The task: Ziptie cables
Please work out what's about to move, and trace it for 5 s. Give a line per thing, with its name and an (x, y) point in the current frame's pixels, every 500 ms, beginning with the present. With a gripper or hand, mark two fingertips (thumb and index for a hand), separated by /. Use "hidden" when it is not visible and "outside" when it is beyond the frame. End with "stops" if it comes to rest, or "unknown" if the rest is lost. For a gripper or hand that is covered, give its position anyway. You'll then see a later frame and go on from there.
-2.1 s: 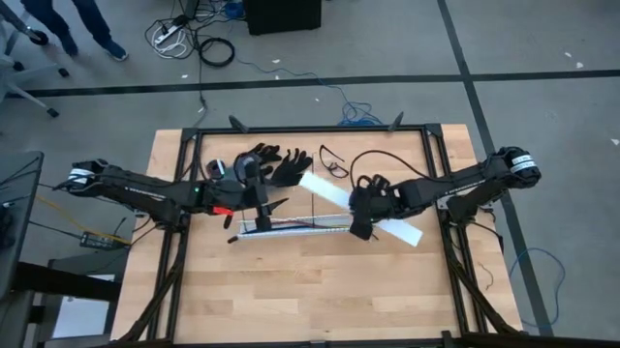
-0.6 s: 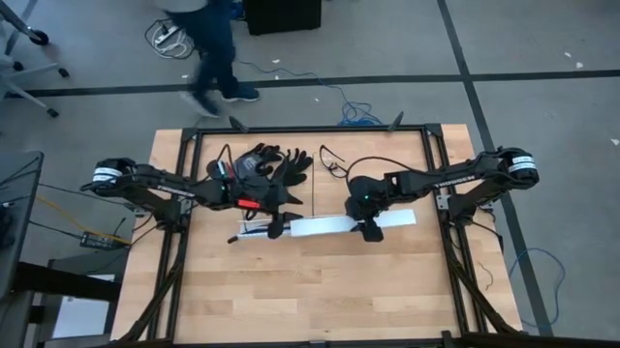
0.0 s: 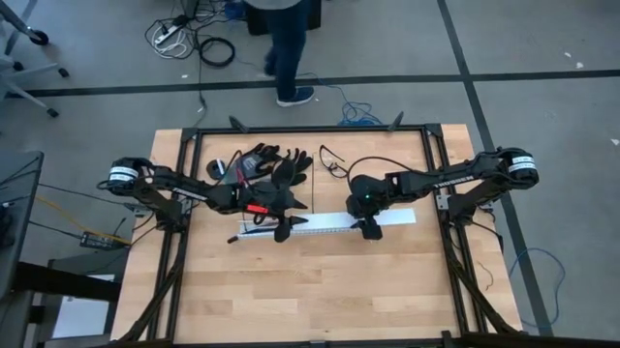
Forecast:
robot's left gripper: (308, 209)/(308, 221) (308, 212)/(308, 224) (308, 212)/(309, 224) (309, 215)/(310, 227) (310, 215)/(310, 227) (309, 218)/(310, 229) (309, 216)/(310, 223) (309, 219)/(309, 222) stops

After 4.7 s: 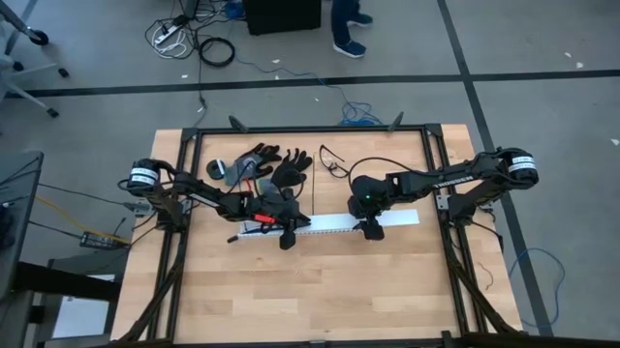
hand on the right: outside outside outside outside outside (497, 40)/(497, 47) (491, 47)/(489, 55) (490, 49)/(488, 57) (489, 49)/(487, 56) stops
robot's left gripper: (311, 221)/(311, 224) (310, 222)/(310, 225) (310, 225)/(310, 226) (310, 225)/(310, 225) (309, 224)/(309, 224) (309, 223)/(309, 223) (313, 210)/(313, 213) (286, 211)/(287, 217) (286, 211)/(285, 228) (290, 213)/(288, 232) (290, 215)/(292, 230)

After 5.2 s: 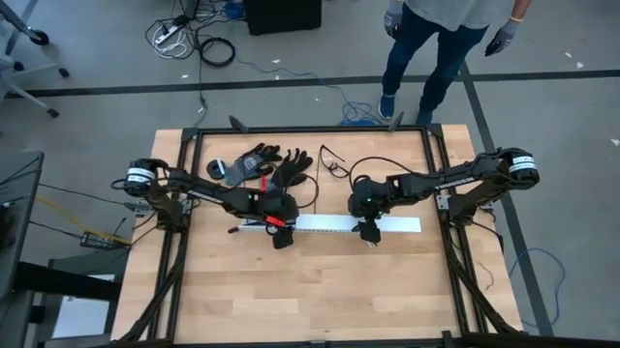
robot's left gripper: (291, 216)/(293, 230) (293, 218)/(297, 232) (294, 218)/(297, 232) (297, 218)/(301, 232) (304, 216)/(306, 232) (292, 219)/(291, 236) (281, 218)/(282, 235) (284, 219)/(285, 234) stops
robot's right gripper: (351, 230)/(350, 217) (351, 230)/(351, 217) (346, 228)/(346, 213) (339, 225)/(338, 212) (335, 226)/(333, 209) (339, 231)/(338, 213) (339, 230)/(339, 212) (337, 226)/(336, 215) (337, 219)/(337, 219) stops

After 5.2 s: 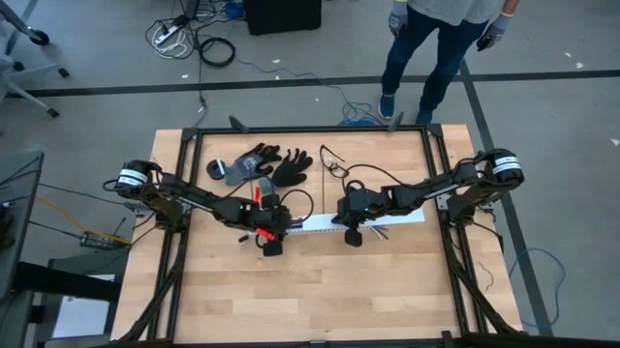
white cable duct cover: (363, 219) (361, 219) (360, 219) (360, 220) (360, 220) (358, 220) (357, 220) (354, 222) (354, 225) (356, 231) (356, 225)
hand on the right: (477, 43)/(478, 51) (477, 44)/(478, 52) (480, 44)/(480, 53) (484, 43)/(485, 51) (485, 44)/(485, 51) (481, 45)/(481, 53) (475, 47)/(476, 56) (477, 48)/(477, 57) (472, 52)/(473, 60) (468, 58)/(470, 66) (466, 68)/(467, 76)
robot's right gripper: (333, 223)/(333, 223) (327, 226)/(327, 226) (328, 226)/(328, 226) (328, 227)/(328, 227) (327, 227)/(327, 227) (321, 227)/(321, 227) (331, 221)/(331, 221) (320, 229)/(320, 229) (320, 230)/(320, 230) (321, 235)/(321, 235) (326, 234)/(326, 234)

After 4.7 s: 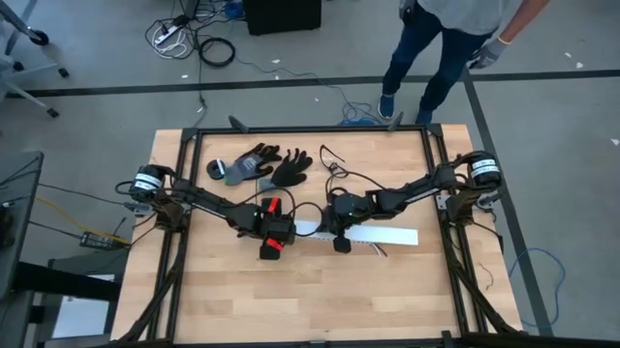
hand on the right: (467, 61)/(469, 69) (466, 72)/(465, 81) (482, 51)/(482, 59) outside outside (452, 37)/(459, 43) outside outside outside outside outside
robot's right gripper: (319, 234)/(319, 234) (332, 233)/(332, 233) (326, 229)/(326, 229) (324, 227)/(324, 227) (316, 229)/(316, 229) (316, 233)/(316, 233) (321, 230)/(321, 230) (316, 234)/(316, 234) stops

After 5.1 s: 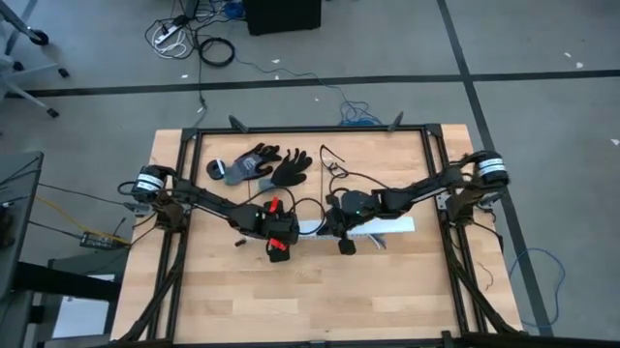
robot's right gripper: (316, 235)/(315, 235) (330, 235)/(327, 224) (355, 232)/(355, 213) (360, 231)/(359, 212) (363, 233)/(362, 215) (365, 234)/(364, 217) (362, 233)/(361, 220) (359, 234)/(358, 220) (357, 238)/(356, 223) (357, 239)/(356, 225) (352, 241)/(351, 225)

